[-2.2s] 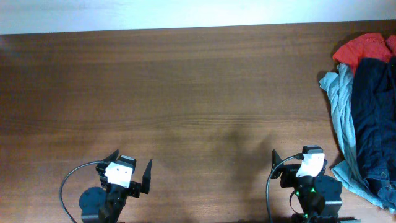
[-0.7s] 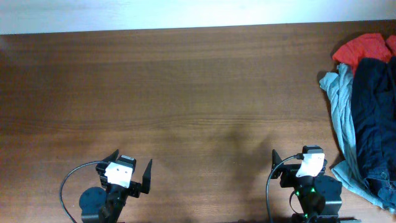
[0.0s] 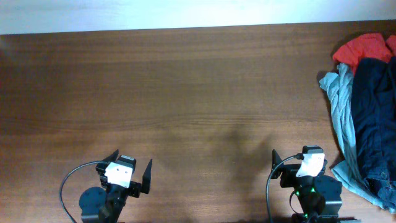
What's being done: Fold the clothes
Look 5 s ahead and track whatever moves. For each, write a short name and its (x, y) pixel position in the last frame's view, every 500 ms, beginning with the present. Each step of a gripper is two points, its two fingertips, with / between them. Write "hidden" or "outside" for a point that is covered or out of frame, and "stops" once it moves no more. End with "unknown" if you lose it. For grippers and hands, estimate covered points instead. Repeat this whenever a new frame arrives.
robot's left gripper: (119, 151)/(151, 161) (119, 151)/(151, 161) (119, 151)/(151, 161) (119, 151)/(151, 161) (119, 151)/(151, 161) (111, 139)/(146, 148) (100, 106)/(136, 110) (92, 90)/(127, 90) (96, 93)/(130, 94) stops
robot's right gripper: (274, 151)/(304, 150) (274, 151)/(304, 150) (274, 151)/(304, 150) (274, 150)/(303, 148) (263, 145)/(291, 135) (261, 112)/(287, 113) (269, 88)/(298, 92) (346, 87)/(375, 108) (369, 123)/(391, 145) (392, 160)/outside (388, 170)/outside

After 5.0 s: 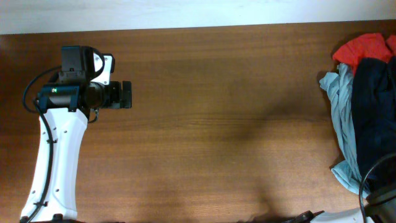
navy blue shorts: (377, 126) (377, 113) (300, 46) (215, 82) (312, 68) (217, 101) (216, 102) (215, 102) (215, 102) (218, 101) (220, 99)
robot's left gripper: (96, 94)/(130, 94) (96, 94)/(130, 94) (94, 97)/(128, 98) (64, 82)/(107, 82) (58, 83)/(103, 82) (56, 83)/(101, 82) (61, 85)/(105, 85) (102, 87)/(137, 89) (115, 94)/(146, 94) stops
robot's right gripper: (388, 170)/outside outside (301, 36)/(301, 36) (250, 57)/(250, 57) (324, 27)/(324, 27) (175, 78)/(195, 69) (198, 89)/(223, 80) (239, 80)/(266, 85) (259, 70)/(281, 71) (269, 85)/(271, 85) (290, 67)/(291, 67)

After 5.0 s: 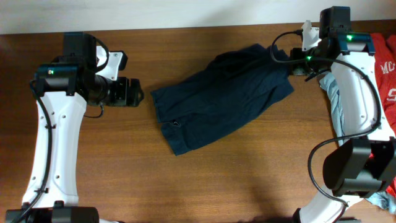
navy blue shorts: (220, 99) (220, 99) (220, 99) (220, 99) (216, 98) (211, 97) (203, 87) (191, 85) (185, 97) (209, 98) (199, 94)
robot's left gripper: (115, 96)/(144, 96) (148, 109)/(170, 117) (158, 107)/(175, 118) (170, 112)/(171, 113) (159, 100)/(159, 100) (143, 84)/(143, 84) (119, 62)/(119, 62) (96, 59)/(96, 59) (80, 64)/(80, 64) (114, 60)/(114, 60) (127, 44)/(136, 46)
robot's right gripper: (290, 67)/(291, 67) (290, 68)/(290, 68) (289, 68)/(290, 68) (289, 68)/(289, 68) (288, 68)/(288, 68) (289, 63)/(289, 63) (316, 27)/(316, 27) (332, 34)/(332, 34) (355, 47)/(355, 47) (348, 43)/(348, 43) (279, 28)/(288, 31)

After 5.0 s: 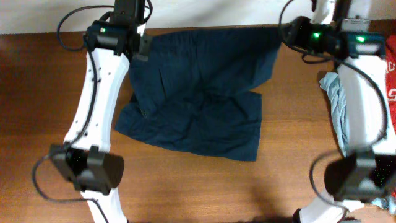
robot's left gripper: (127, 44)/(136, 46) (98, 52)/(123, 57) (58, 71)/(96, 76) (86, 92)/(116, 93) (109, 113)/(132, 112) (127, 122)/(127, 122) (131, 128)/(131, 128) stops
robot's right gripper: (279, 28)/(288, 31) (271, 45)/(286, 49) (287, 66)/(311, 65) (280, 95)/(304, 100) (268, 121)/(289, 130) (267, 126)/(287, 135) (264, 133)/(282, 141) (244, 148)/(261, 152) (246, 155)/(258, 160) (257, 158)/(257, 158) (273, 142)/(273, 142)

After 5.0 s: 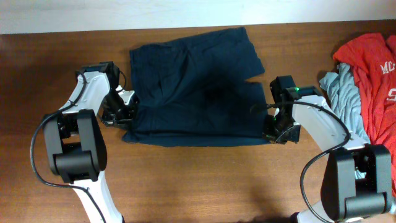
navy blue shorts: (197, 92) (194, 99) (192, 104) (192, 104) (193, 105) (194, 106) (202, 109) (204, 110) (202, 108) (199, 107) (196, 106)
robot's left gripper: (132, 130)/(132, 130) (131, 136)/(131, 136) (106, 95)/(128, 95) (123, 72)/(139, 73) (137, 76)/(140, 76) (130, 73)/(130, 73) (113, 62)/(113, 62) (143, 64)/(150, 65) (145, 71)/(149, 72) (134, 64)/(137, 64) (102, 54)/(107, 53)
robot's right gripper: (273, 142)/(273, 142) (280, 155)/(281, 155) (273, 138)/(284, 139) (248, 125)/(262, 126) (242, 138)/(246, 138) (255, 152)/(256, 152) (271, 157)/(272, 157) (249, 121)/(261, 121) (241, 132)/(250, 132) (251, 147)/(257, 147) (258, 153)/(264, 152)

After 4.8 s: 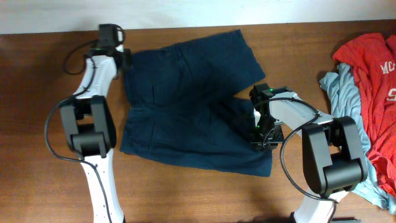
robot's left gripper: (119, 61)/(122, 60) (97, 52)/(109, 50) (90, 43)/(95, 42) (78, 54)/(94, 54) (110, 131)/(123, 130) (124, 159)/(137, 153) (132, 156)/(140, 151) (135, 155)/(135, 155) (135, 154)/(135, 154) (135, 153)/(135, 153) (136, 159)/(136, 159)
robot's right gripper: (258, 152)/(264, 152) (259, 152)/(265, 152) (261, 111)/(285, 111) (261, 110)/(287, 111) (268, 113)/(298, 117) (274, 126)/(303, 134) (272, 126)/(301, 134) (268, 138)/(295, 146) (256, 165)/(275, 175) (255, 166)/(264, 172) (266, 161)/(266, 161)

